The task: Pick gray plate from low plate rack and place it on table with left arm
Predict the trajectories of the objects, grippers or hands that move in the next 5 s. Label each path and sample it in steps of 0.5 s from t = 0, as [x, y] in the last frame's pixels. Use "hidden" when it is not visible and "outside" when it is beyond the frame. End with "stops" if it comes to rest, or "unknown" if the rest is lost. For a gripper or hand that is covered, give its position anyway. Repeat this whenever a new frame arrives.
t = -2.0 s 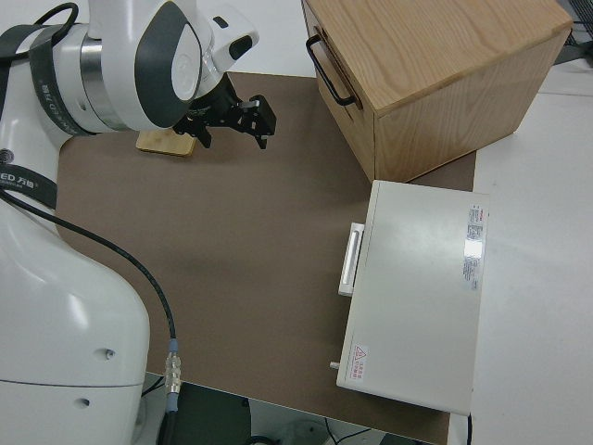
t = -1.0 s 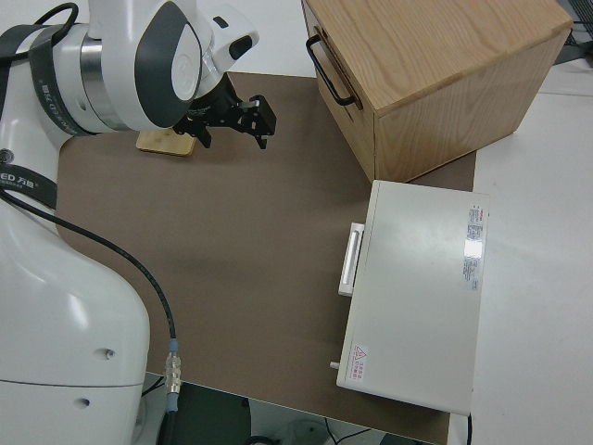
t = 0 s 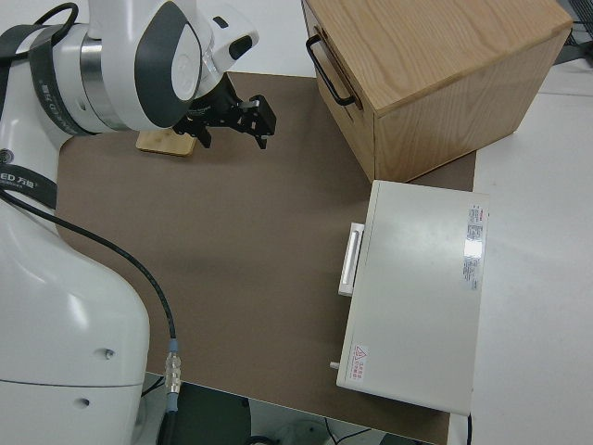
gray plate: hidden hidden [45, 236] [51, 235] [58, 233] [61, 236] [64, 239] stops

